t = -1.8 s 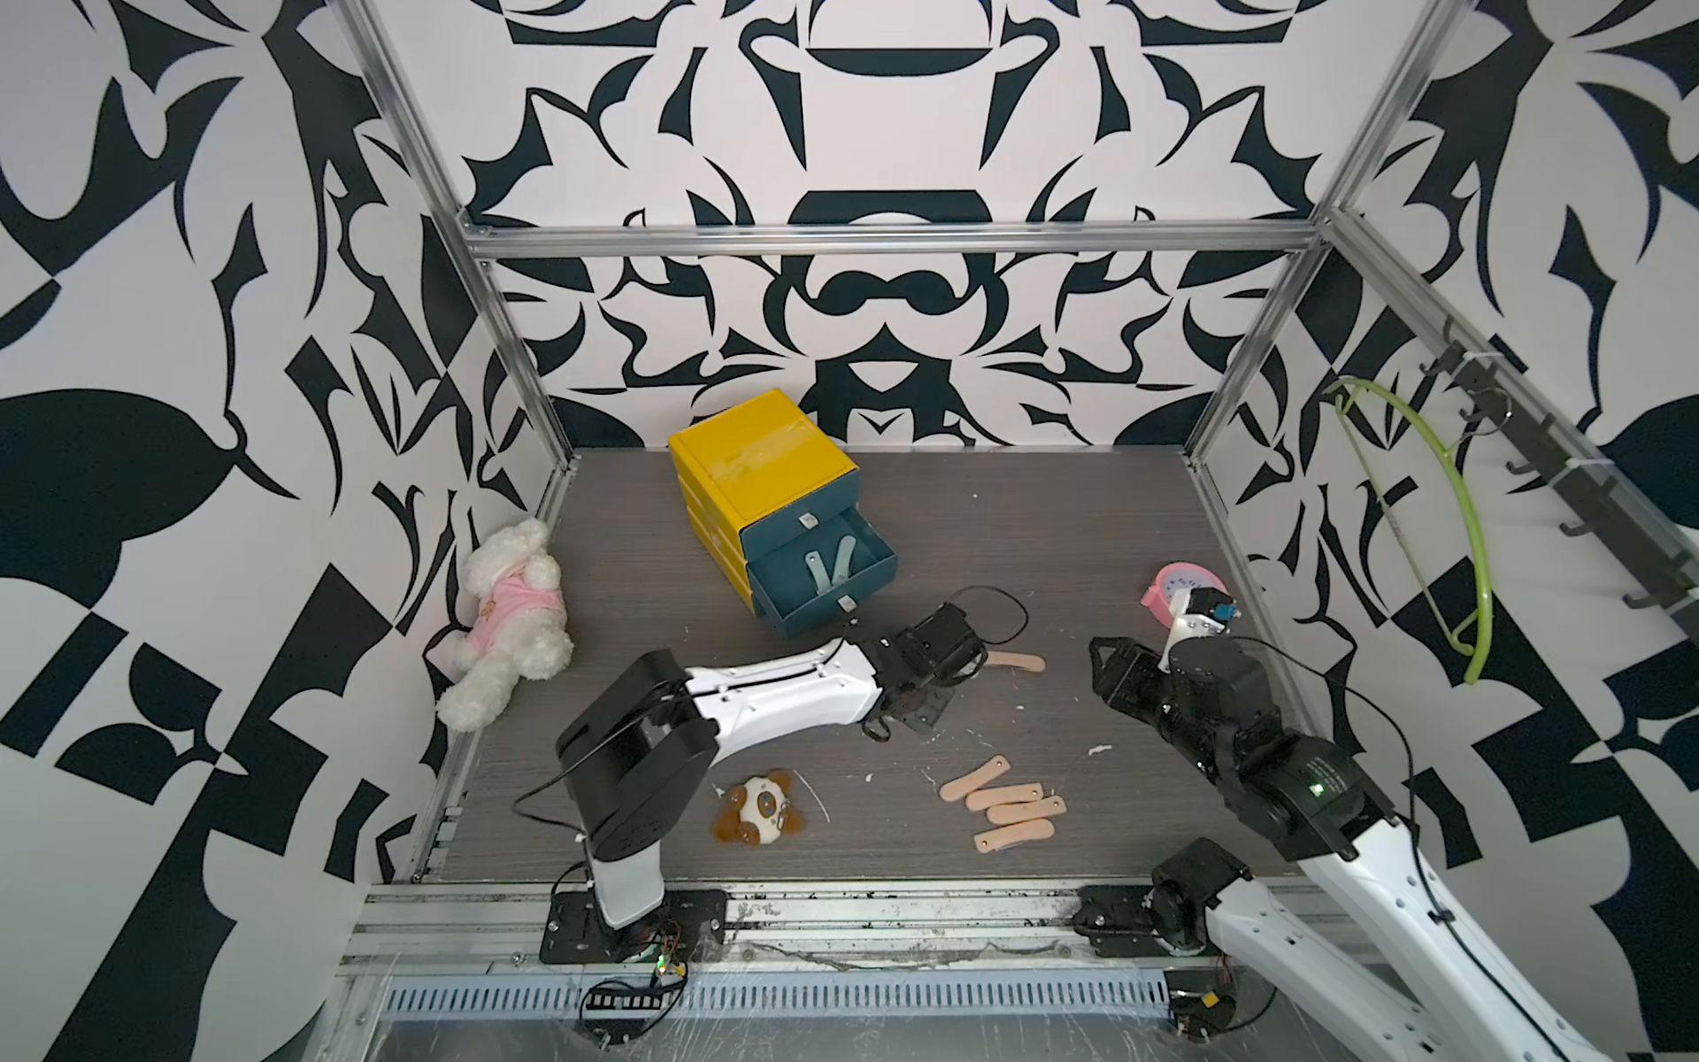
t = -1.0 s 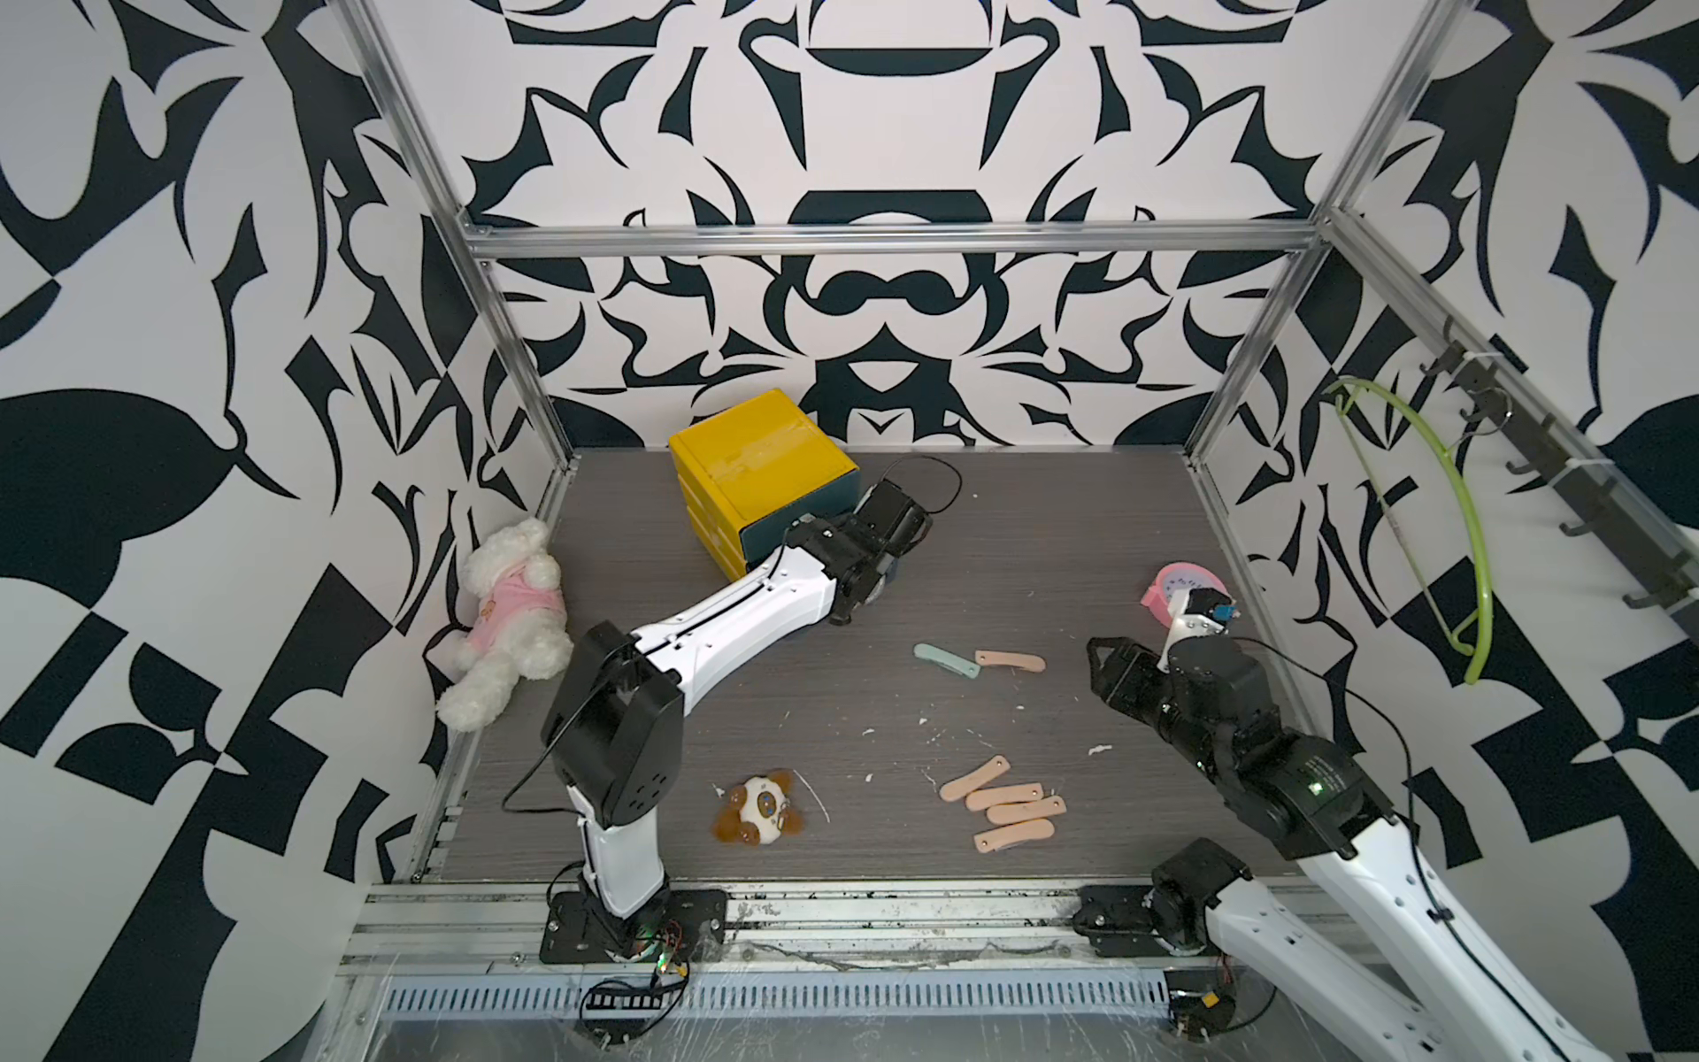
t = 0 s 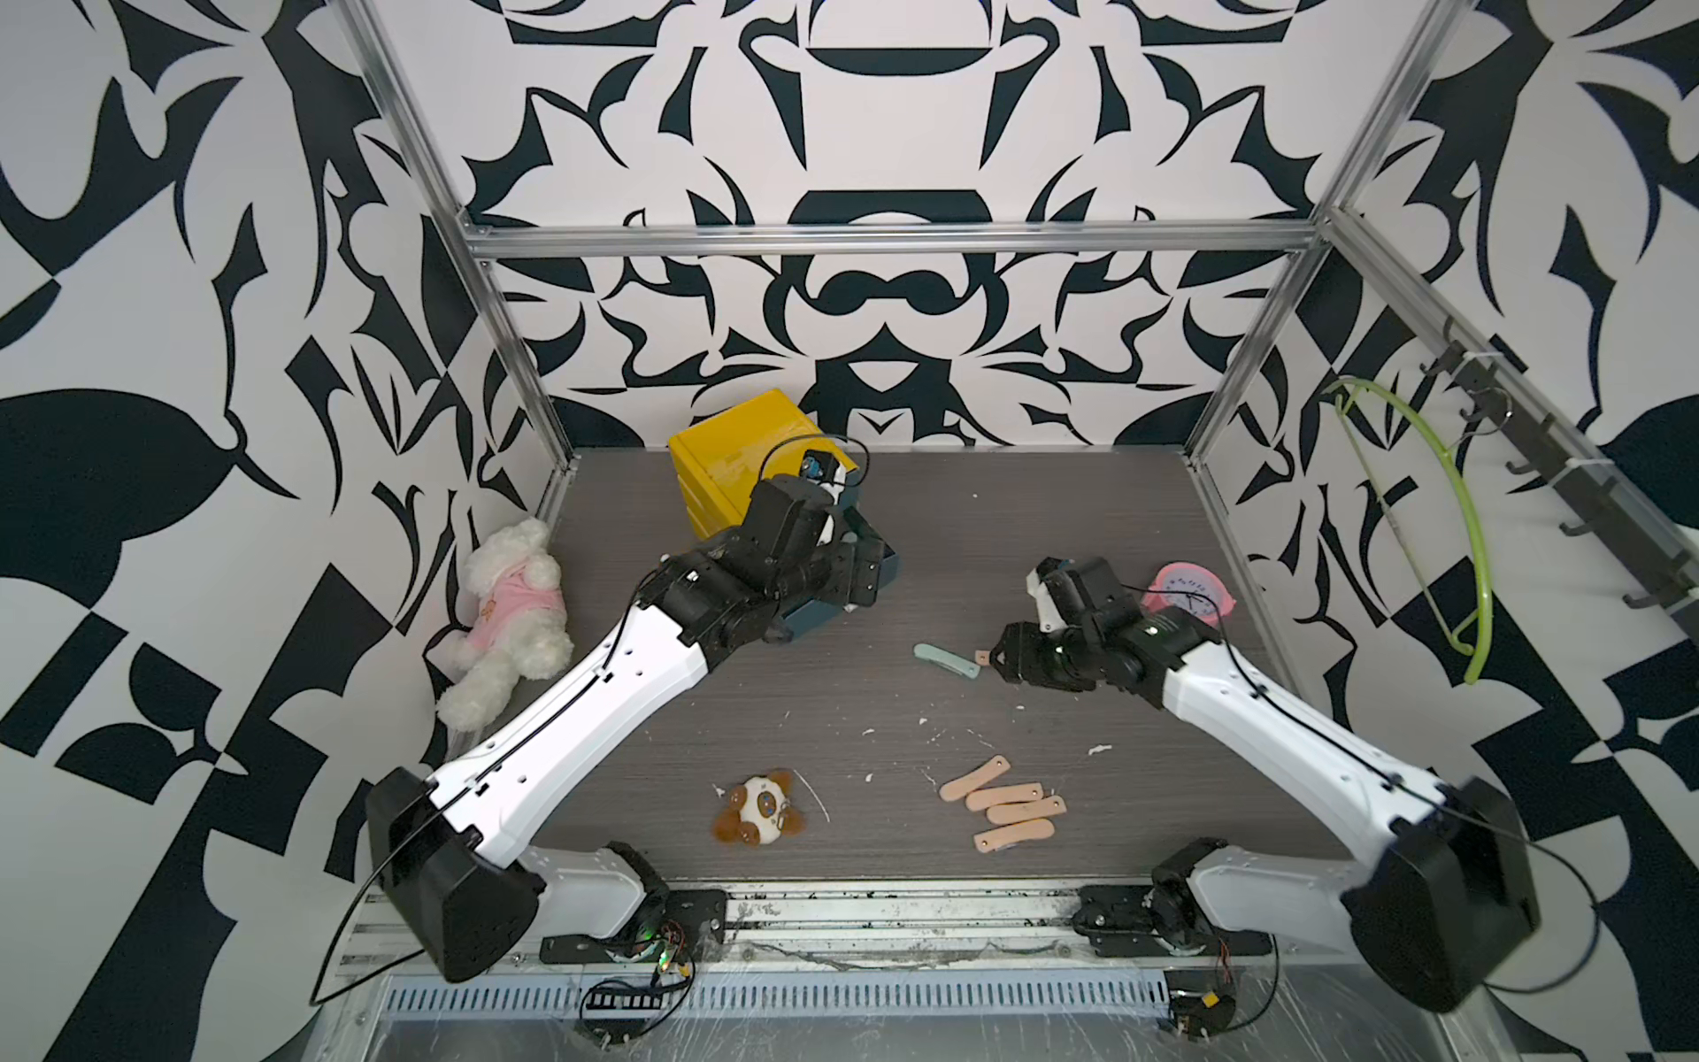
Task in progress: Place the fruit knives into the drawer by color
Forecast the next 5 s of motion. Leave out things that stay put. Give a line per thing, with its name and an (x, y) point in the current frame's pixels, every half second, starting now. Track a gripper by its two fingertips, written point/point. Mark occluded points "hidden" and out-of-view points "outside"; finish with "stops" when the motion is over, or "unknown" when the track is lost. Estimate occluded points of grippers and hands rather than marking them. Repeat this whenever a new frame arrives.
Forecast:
pale green fruit knife: (945, 658) (945, 658) (945, 666) (938, 675) (927, 673) (909, 632) (847, 563) (832, 550) (826, 544) hidden hidden
robot's left gripper: (806, 538)/(881, 555) (768, 625)/(840, 635) (761, 639)/(833, 649) (761, 639)/(833, 648) (761, 640)/(833, 648) (745, 650)/(818, 653) (723, 658)/(798, 655) (697, 618)/(773, 605) (674, 501)/(749, 479) (686, 513)/(756, 495) (692, 516)/(761, 496)
robot's right gripper: (991, 660)/(1026, 666) (943, 641)/(976, 638) (912, 664)/(939, 657) (911, 670)/(934, 660) (914, 666)/(925, 661) (897, 612)/(909, 608) (840, 525)/(851, 529) (830, 509)/(852, 521) (870, 544)/(893, 555) (876, 594)/(903, 606) (828, 564)/(854, 579)

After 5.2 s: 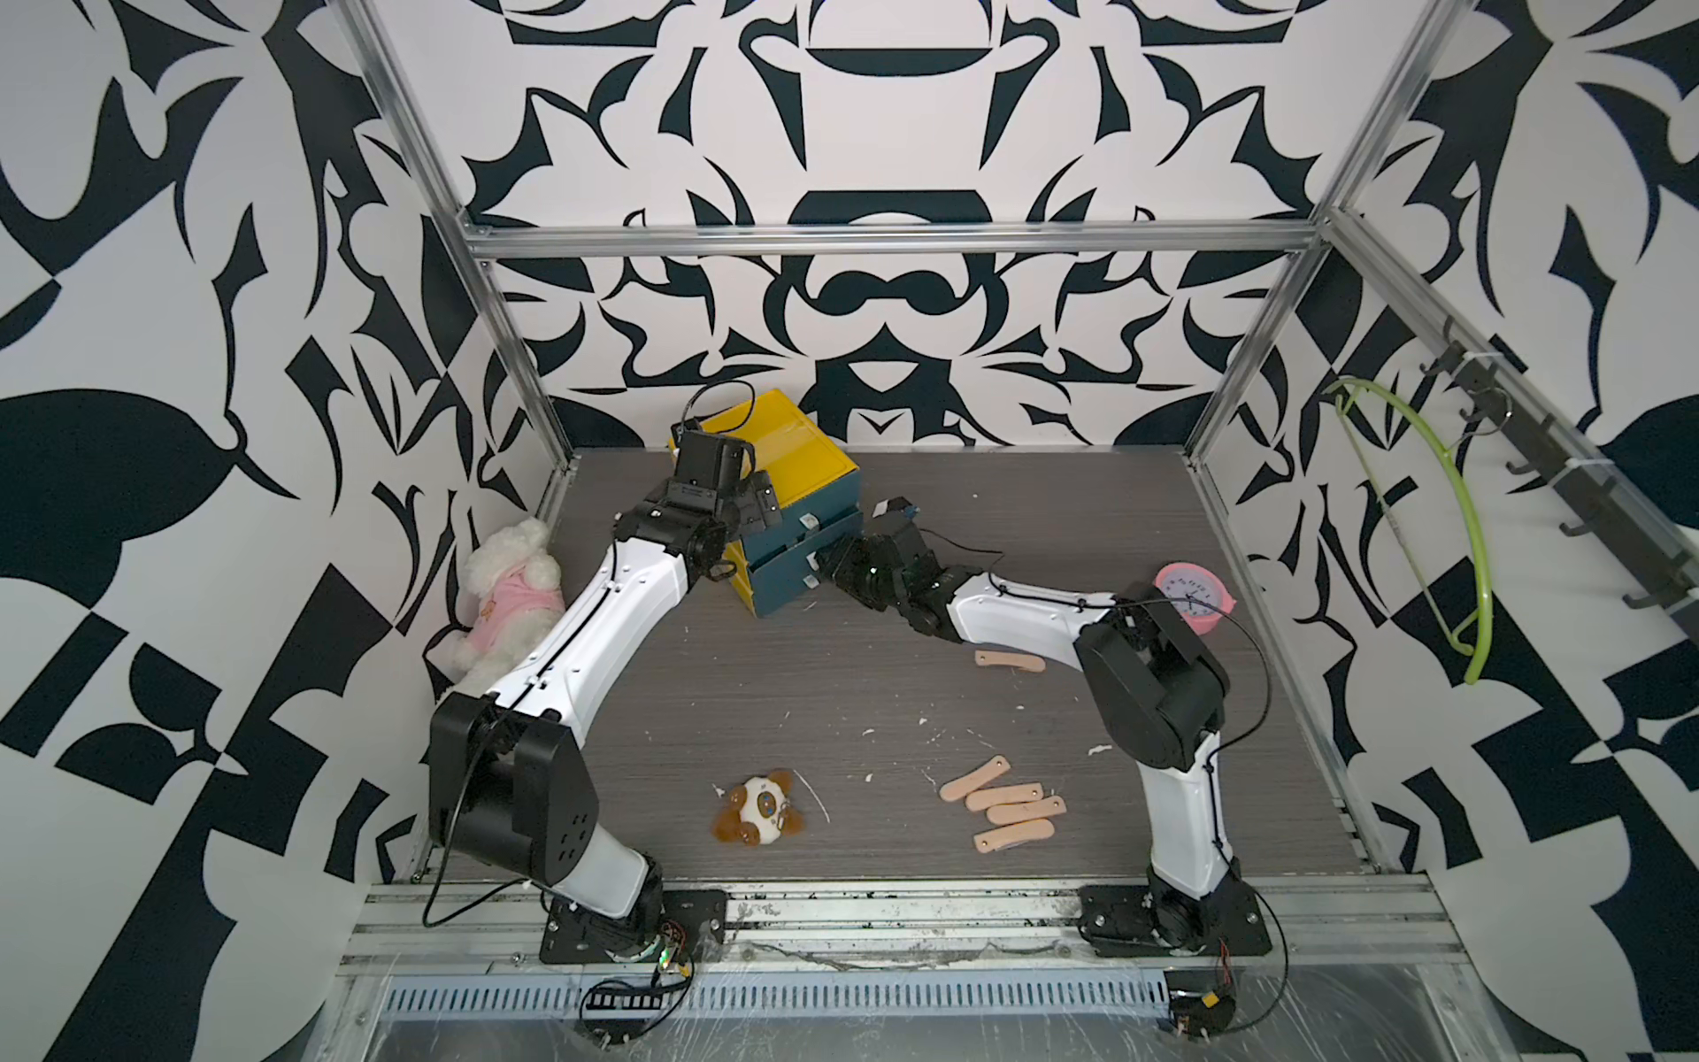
teal drawer: (802, 576) (802, 576) (802, 576) (802, 576) (802, 576) (809, 582) (820, 592) stops
robot's left gripper: (697, 517)/(764, 496) (703, 518)/(768, 495) (703, 520)/(768, 496) (706, 522)/(771, 499) (706, 522)/(771, 499) (708, 522)/(773, 499) (708, 522)/(773, 499) (708, 522)/(773, 499) (705, 519)/(770, 496) (747, 516)/(816, 503) (768, 640)/(835, 635)
robot's right gripper: (816, 554)/(839, 570) (809, 545)/(828, 563) (806, 581)/(821, 597) (803, 576)/(817, 593) (804, 573)/(813, 585) (813, 578)/(813, 579) (842, 616)/(842, 617) (842, 620)/(855, 635) (869, 620)/(895, 636) (932, 668)/(973, 675) (970, 707)/(1016, 713)

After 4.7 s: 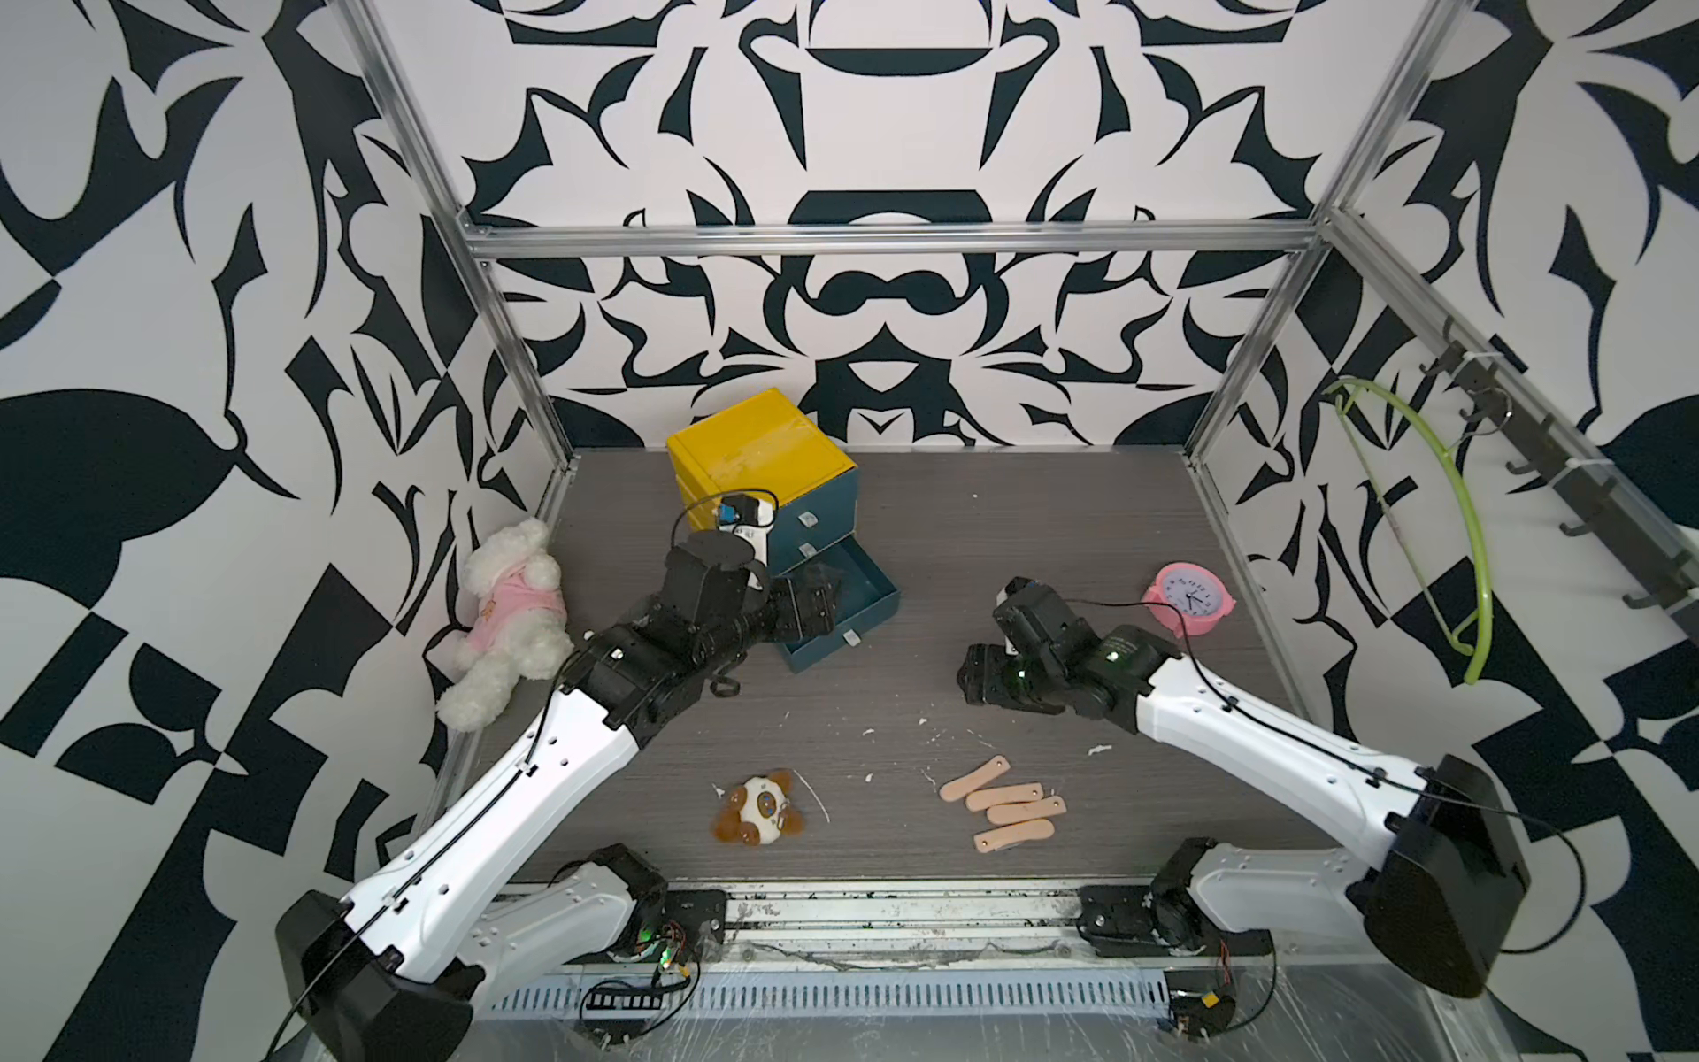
pink fruit knife: hidden (1009, 658) (1009, 658) (1006, 656) (1003, 654) (976, 635) (902, 593) (841, 580) (837, 595) stops
robot's left gripper: (773, 583)/(842, 578) (767, 657)/(834, 650) (777, 657)/(841, 651) (777, 659)/(841, 654) (766, 655)/(831, 649) (765, 660)/(830, 653) (746, 662)/(813, 657) (740, 675)/(808, 669) (745, 677)/(812, 674) (791, 687)/(858, 699) (910, 755)/(957, 791)
robot's right gripper: (959, 679)/(1004, 686) (991, 673)/(1035, 691) (992, 649)/(1025, 681) (987, 640)/(1018, 669) (994, 654)/(1009, 661) (982, 647)/(994, 650) (882, 586)/(894, 585) (836, 573)/(849, 576) (826, 556)/(852, 561) (912, 581)/(939, 587) (1008, 633)/(1037, 644)

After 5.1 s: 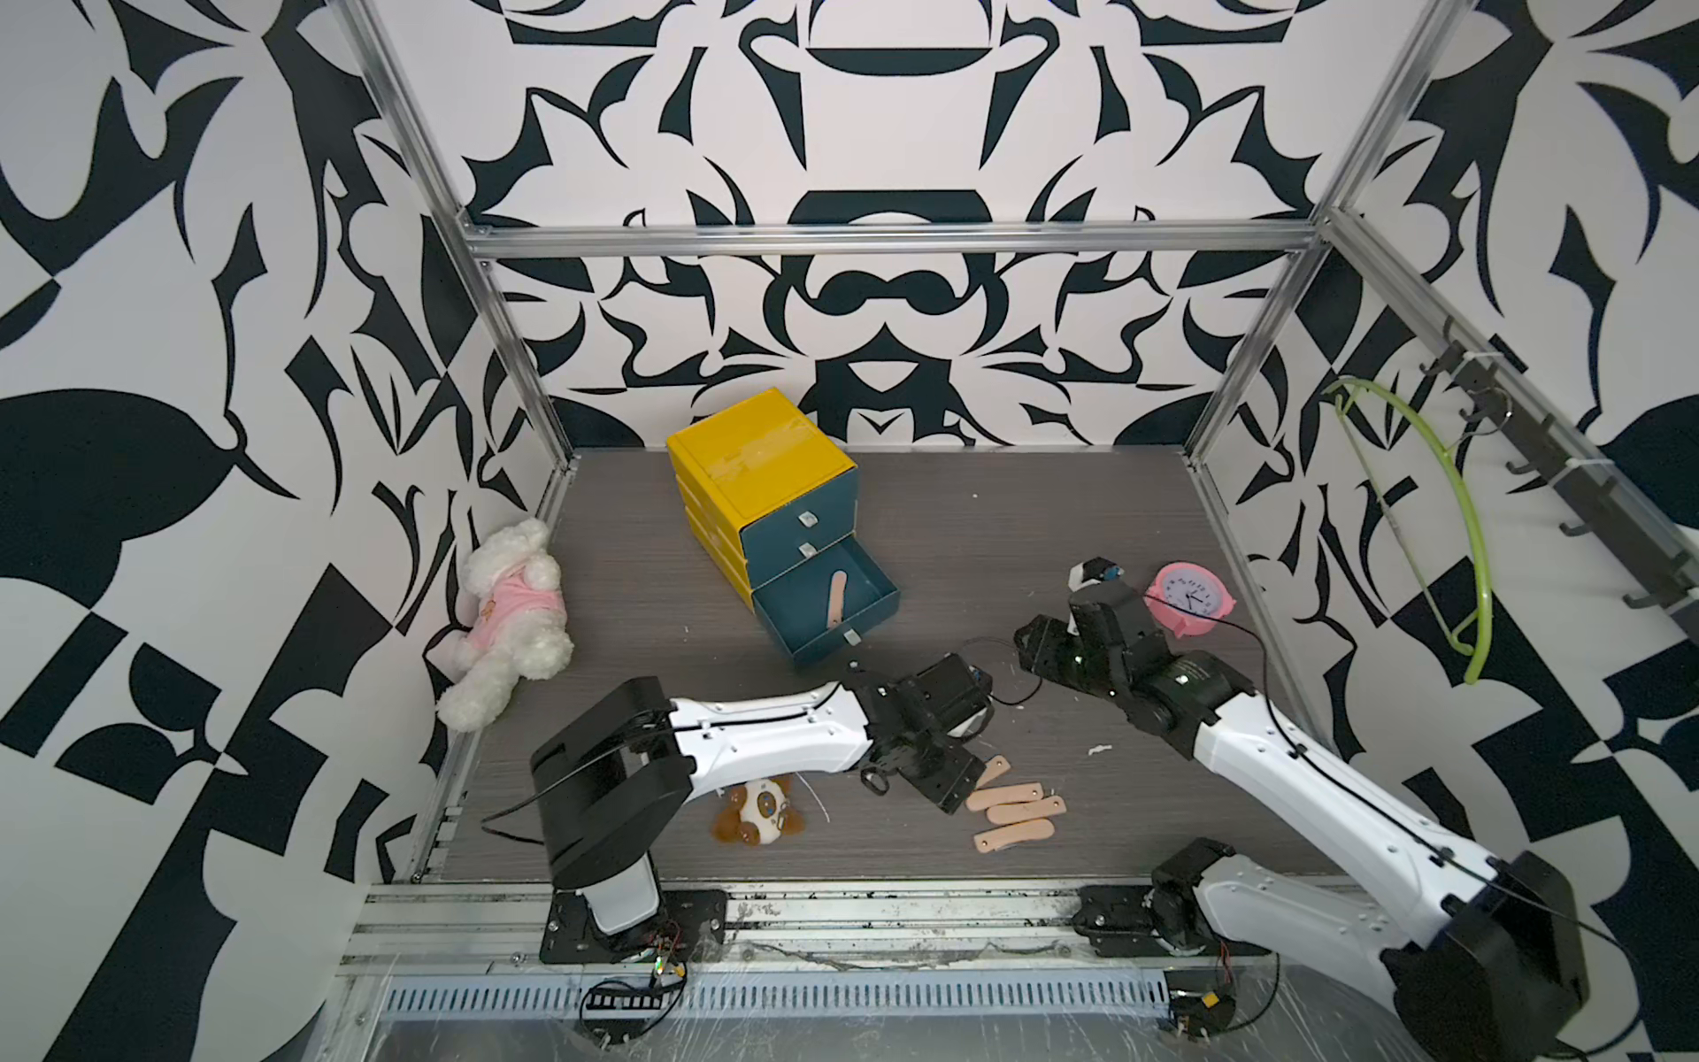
pink fruit knife: (974, 778) (974, 778) (974, 781) (964, 773) (929, 754) hidden hidden hidden (847, 603) stops
robot's left gripper: (928, 755)/(970, 790) (967, 747)/(996, 779) (967, 751)/(990, 780) (961, 756)/(977, 775) (922, 734)/(934, 746) (872, 597)/(887, 606) (830, 564)/(846, 574) (826, 557)/(870, 580) (842, 562)/(914, 578) (806, 687)/(871, 694) (801, 693)/(865, 697)
robot's right gripper: (1017, 636)/(1047, 647) (1044, 644)/(1074, 657) (1078, 640)/(1108, 655) (1084, 642)/(1114, 658) (1084, 642)/(1114, 658) (1079, 639)/(1109, 656) (1076, 640)/(1105, 657) (1068, 649)/(1099, 667) (1055, 672)/(1090, 691) (1040, 713)/(1072, 731) (1006, 789)/(1043, 802)

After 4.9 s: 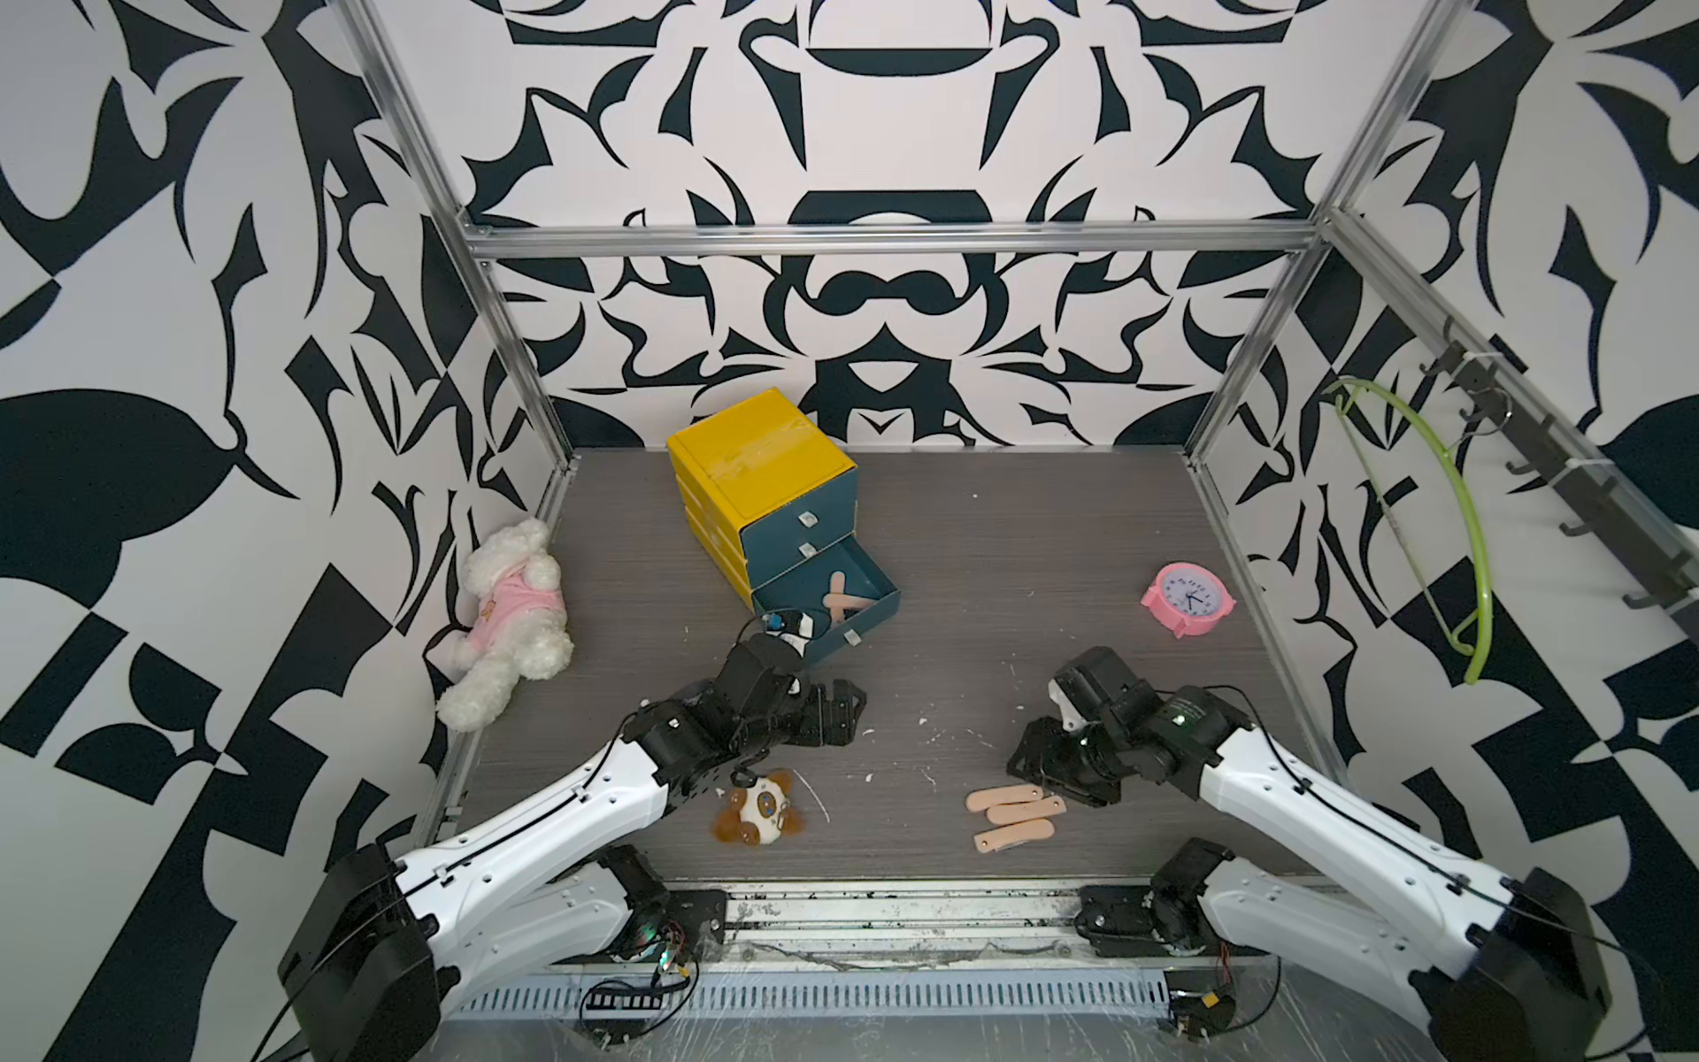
pink fruit knife: (1003, 794) (993, 782) (982, 770) (962, 737) (953, 722) stops
pink fruit knife: (1025, 810) hidden hidden (974, 738) (974, 738) hidden hidden (974, 738) stops
pink fruit knife: (1014, 834) (1006, 831) (998, 828) (993, 801) (990, 789) (990, 789) (987, 789) (934, 719) (855, 605) (845, 594) (847, 592)
robot's left gripper: (800, 694)/(864, 698) (799, 698)/(863, 703) (795, 693)/(859, 700) (786, 692)/(852, 700) (781, 691)/(847, 699) (775, 692)/(842, 700) (773, 692)/(841, 700) (766, 692)/(834, 699) stops
robot's right gripper: (1008, 771)/(1044, 785) (1006, 831)/(1047, 844) (972, 795)/(1013, 805) (932, 728)/(966, 729) (964, 770)/(996, 762) (959, 770)/(985, 760) (962, 769)/(975, 764) (931, 708)/(944, 704) (859, 562)/(870, 566) (844, 546)/(861, 558) (843, 541)/(865, 554)

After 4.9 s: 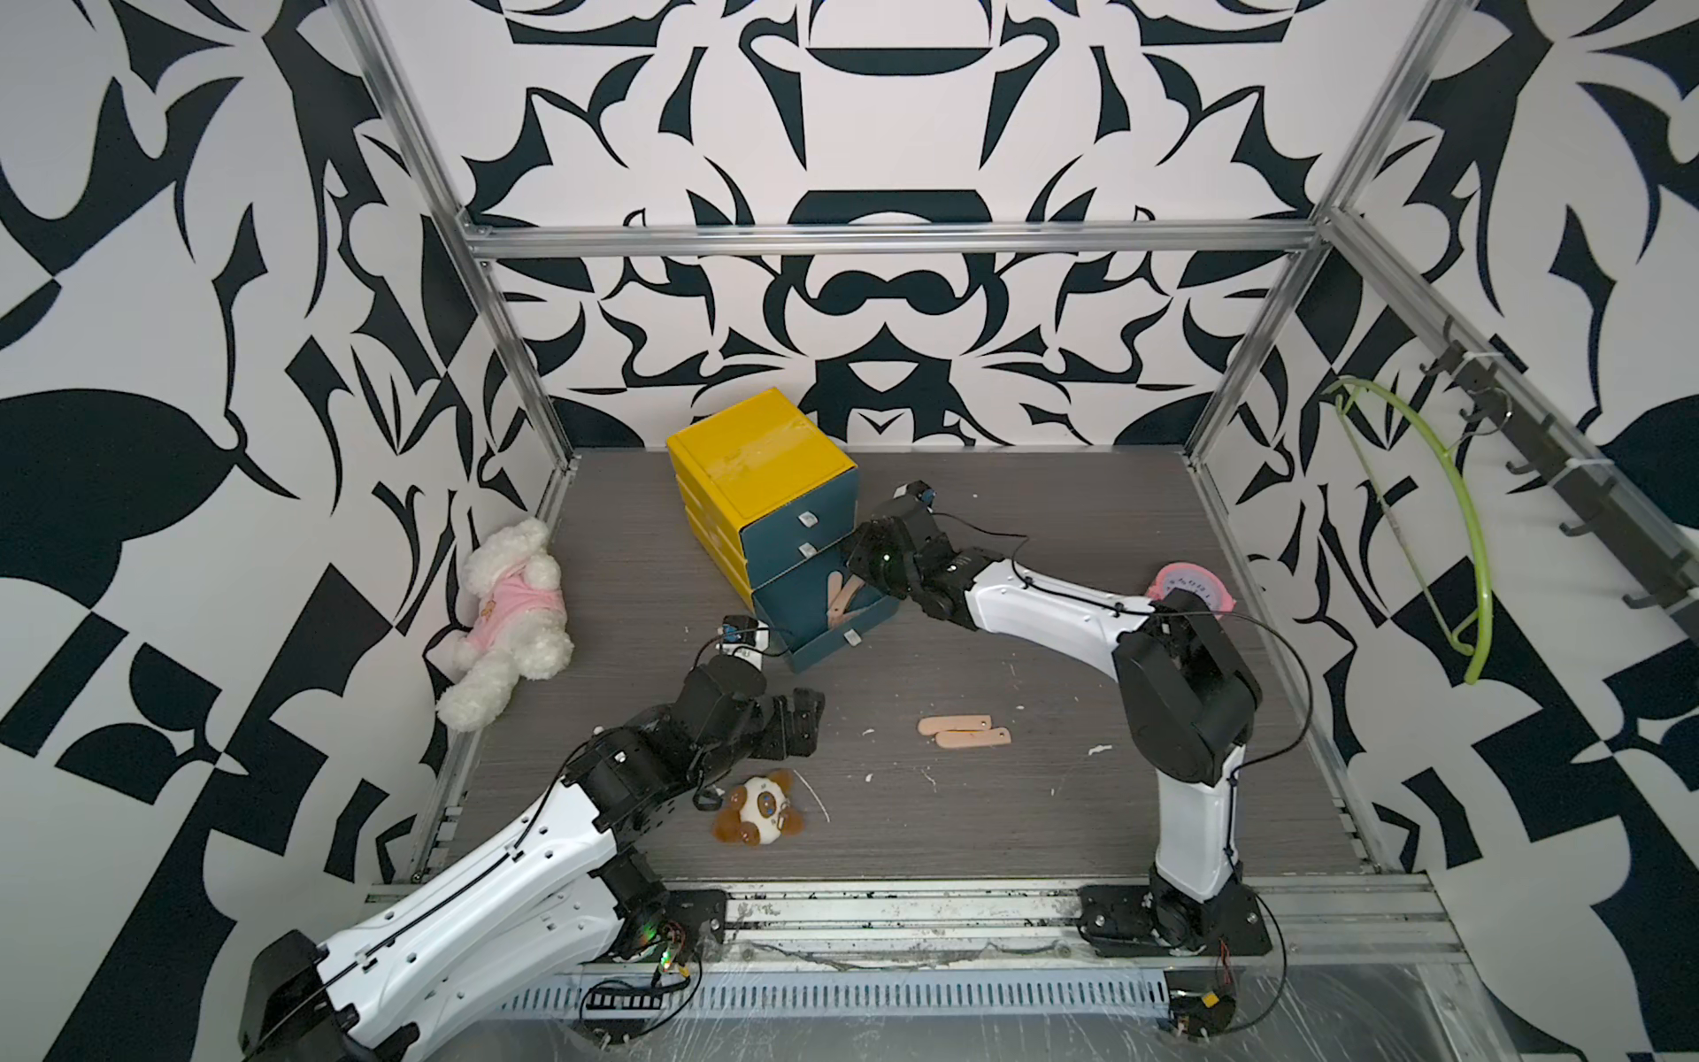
robot's left gripper: (753, 696)/(823, 700) (799, 684)/(864, 697) (919, 732)/(967, 760) (930, 740)/(975, 769) (944, 726)/(977, 756) (962, 741)/(987, 777) (974, 742)/(987, 761) (954, 730)/(965, 744) (874, 627)/(888, 636) (831, 592)/(844, 599) (822, 590)/(852, 608)
robot's right gripper: (841, 543)/(861, 556) (932, 571)/(955, 582) (1063, 605)/(1086, 621) (1073, 622)/(1097, 639) stops

